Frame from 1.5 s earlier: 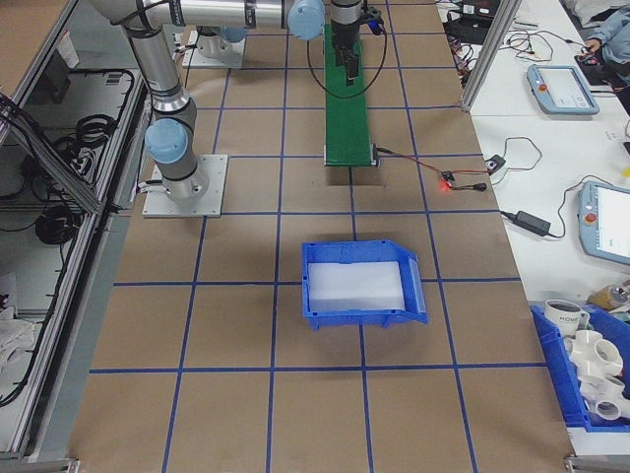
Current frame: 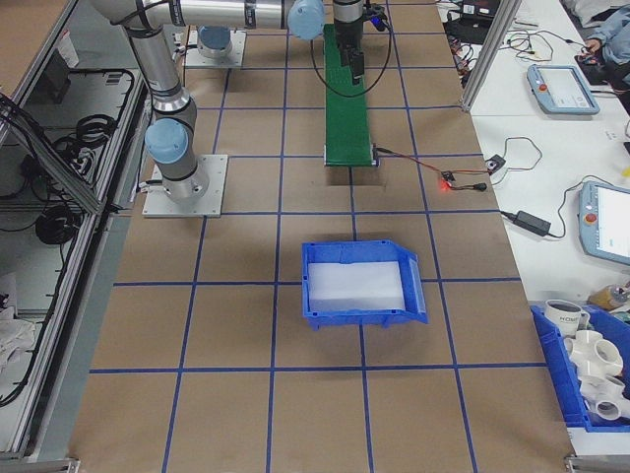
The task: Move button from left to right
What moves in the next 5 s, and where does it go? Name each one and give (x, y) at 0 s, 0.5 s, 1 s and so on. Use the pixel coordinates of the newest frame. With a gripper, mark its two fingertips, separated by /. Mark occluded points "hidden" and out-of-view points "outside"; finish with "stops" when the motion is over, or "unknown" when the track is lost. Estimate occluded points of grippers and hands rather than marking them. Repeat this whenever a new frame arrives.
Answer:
green push button: hidden hidden hidden hidden hidden hidden hidden hidden (348, 70) (349, 81) (350, 93)
black robot gripper: (356, 84)/(355, 78) (356, 86)/(355, 80) (355, 88)/(354, 82) (356, 89)/(355, 83) (356, 89)/(355, 84) (356, 89)/(355, 83) (355, 88)/(354, 82) (358, 88)/(357, 82) (362, 89)/(361, 83) (358, 91)/(357, 85) (355, 97)/(355, 91)

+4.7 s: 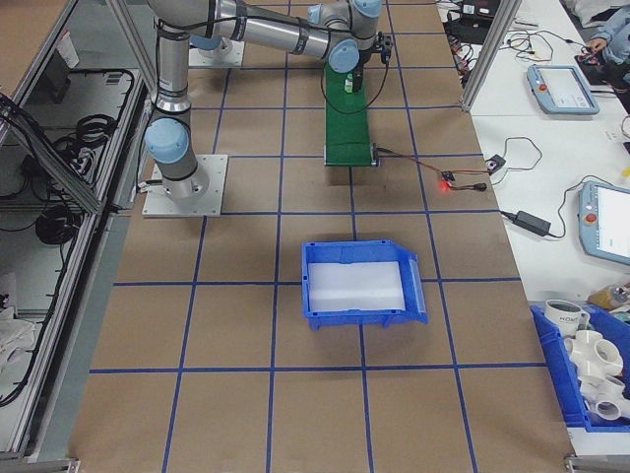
green push button: (349, 85) (351, 97) (357, 104) (363, 111) (368, 129) (373, 170) (360, 219) (364, 248) (363, 258) (362, 267) (361, 277)
black robot gripper: (356, 92)/(355, 86) (354, 99)/(354, 93) (360, 107)/(360, 101) (366, 115)/(365, 110) (371, 134)/(370, 129) (375, 175)/(374, 170) (363, 227)/(363, 220) (367, 256)/(367, 249) (368, 267)/(367, 260) (367, 277)/(366, 269) (366, 286)/(365, 279)

